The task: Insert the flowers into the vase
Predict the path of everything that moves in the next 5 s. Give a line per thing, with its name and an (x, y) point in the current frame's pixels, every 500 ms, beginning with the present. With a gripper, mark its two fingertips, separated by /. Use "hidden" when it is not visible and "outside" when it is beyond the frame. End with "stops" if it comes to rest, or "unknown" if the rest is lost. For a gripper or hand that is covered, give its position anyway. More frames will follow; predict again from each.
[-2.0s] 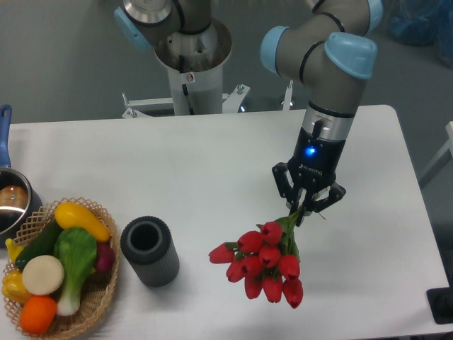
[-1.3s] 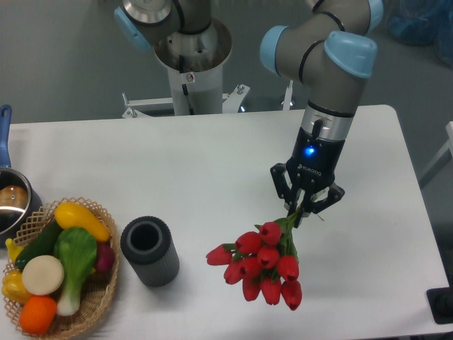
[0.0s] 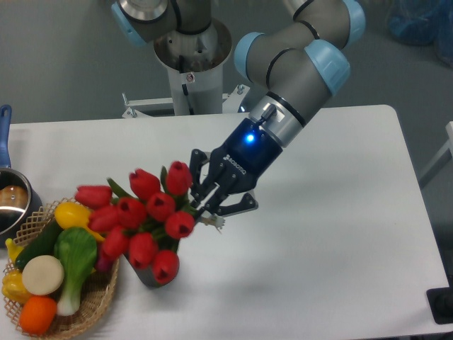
red tulip bouquet: (143, 220) (122, 191) (101, 161) (102, 169) (104, 176) (105, 183) (107, 191) (111, 197) (114, 205) (116, 209) (116, 210)
gripper: (184, 222)/(181, 220) (150, 206)/(147, 203) (126, 203)/(124, 200) (124, 205)/(123, 202) (123, 212)/(121, 208) (126, 217)/(124, 214) (127, 222)/(126, 219) (129, 225)/(127, 221) (132, 231)/(130, 228) (134, 236)/(132, 232) (136, 238)/(134, 234)

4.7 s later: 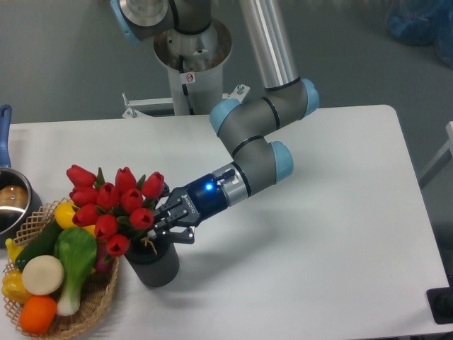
red tulip bouquet: (116, 210) (116, 210) (117, 211) (103, 221) (100, 223) (106, 229) (111, 232) (117, 226) (122, 220) (128, 213) (128, 213)
gripper: (135, 237)/(132, 232) (136, 238)/(134, 234) (137, 240)/(133, 232) (138, 241)/(132, 230) (138, 241)/(132, 230) (138, 242)/(131, 227) (141, 243)/(132, 226) (160, 244)/(139, 206) (165, 230)/(142, 194) (189, 225)/(164, 192) (238, 208)/(210, 182)

